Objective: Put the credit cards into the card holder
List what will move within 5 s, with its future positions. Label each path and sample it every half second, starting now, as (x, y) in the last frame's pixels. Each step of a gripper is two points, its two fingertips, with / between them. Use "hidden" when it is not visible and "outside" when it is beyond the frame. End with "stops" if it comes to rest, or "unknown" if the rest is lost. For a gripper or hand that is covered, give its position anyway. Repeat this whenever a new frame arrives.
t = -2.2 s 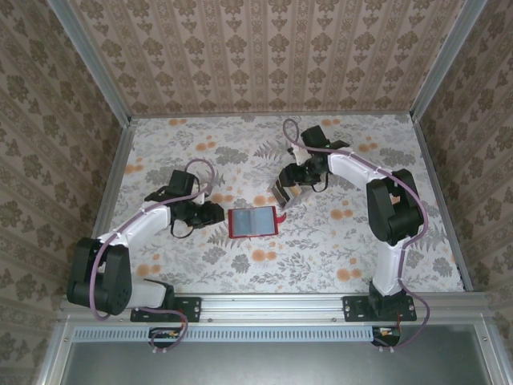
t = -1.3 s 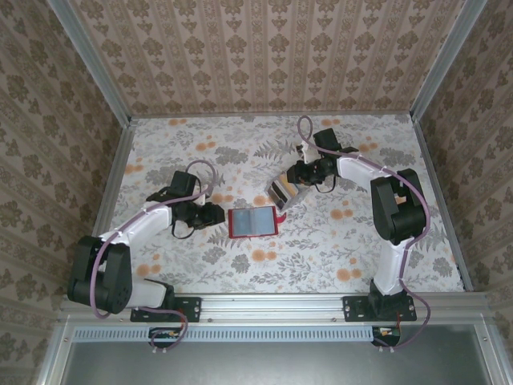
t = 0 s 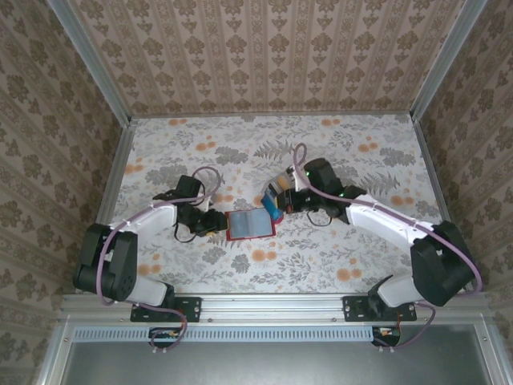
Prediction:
blue credit card: (271, 206) (259, 228) (255, 225) (251, 222) (248, 220) (244, 220) (238, 223) (240, 226) (242, 229) stops
robot's left gripper: (218, 231)/(226, 228) (222, 235)/(230, 233) (224, 235)/(229, 233) (225, 234)/(229, 233) stops
robot's right gripper: (276, 201)/(277, 201) (263, 222)/(263, 222) (259, 221)/(259, 221) (257, 218)/(257, 218) (255, 217)/(255, 217) (250, 219)/(250, 219) (241, 221)/(243, 222) (243, 226)/(249, 227) (246, 227)/(252, 228) (244, 228)/(250, 228) (249, 227)/(259, 227)

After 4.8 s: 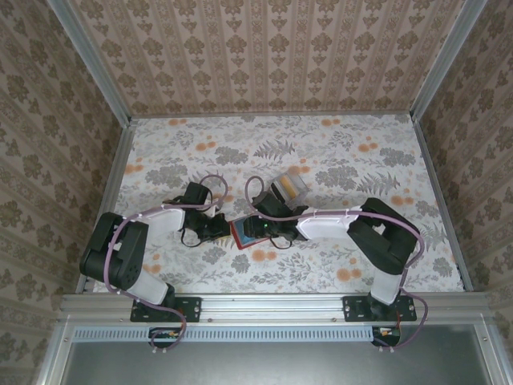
blue credit card: (244, 231) (244, 231) (245, 232) (246, 232) (244, 231) (240, 229) (254, 230) hidden hidden hidden hidden
robot's left gripper: (228, 235)/(230, 234) (228, 235)/(233, 233) (227, 235)/(233, 233) (227, 236)/(235, 232) (230, 230)/(236, 227) (231, 225)/(237, 222) (247, 226)/(254, 223) (256, 224)/(264, 221) (257, 224)/(269, 222) (255, 223)/(265, 221) (254, 224)/(264, 223)
robot's right gripper: (247, 229)/(256, 228) (261, 222)/(272, 220) (280, 208)/(293, 207) (284, 213)/(285, 213) (269, 224)/(270, 224) (260, 225)/(260, 225) (264, 229)/(265, 229) (277, 223)/(277, 223) (279, 223)/(280, 224) (284, 226)/(284, 226) (283, 225)/(288, 227)

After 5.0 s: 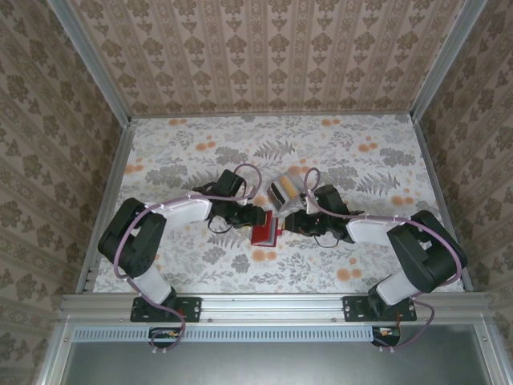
robot's right gripper: (283, 225)/(288, 227) (286, 225)/(287, 225) (286, 225)/(286, 225) (285, 226)/(286, 226) (282, 226)/(287, 227) (282, 227)/(286, 228) (283, 229)/(283, 229) (272, 226)/(272, 226) (270, 229)/(270, 229) stops

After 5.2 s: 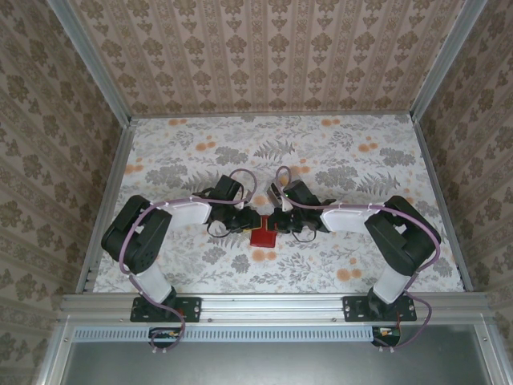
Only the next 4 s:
robot's left gripper: (255, 228)/(260, 227) (255, 229)/(260, 227) (255, 229)/(260, 227) (233, 212)/(241, 209) (190, 191)/(218, 189) (170, 188)/(199, 192) (164, 190)/(192, 192) (154, 184)/(182, 185) (156, 183)/(183, 183)
robot's right gripper: (267, 227)/(267, 228) (267, 229)/(267, 229) (265, 229)/(265, 229) (262, 224)/(269, 225) (283, 188)/(310, 182) (329, 203)/(360, 194) (363, 197)/(393, 201) (351, 186)/(378, 189) (346, 174)/(373, 176)

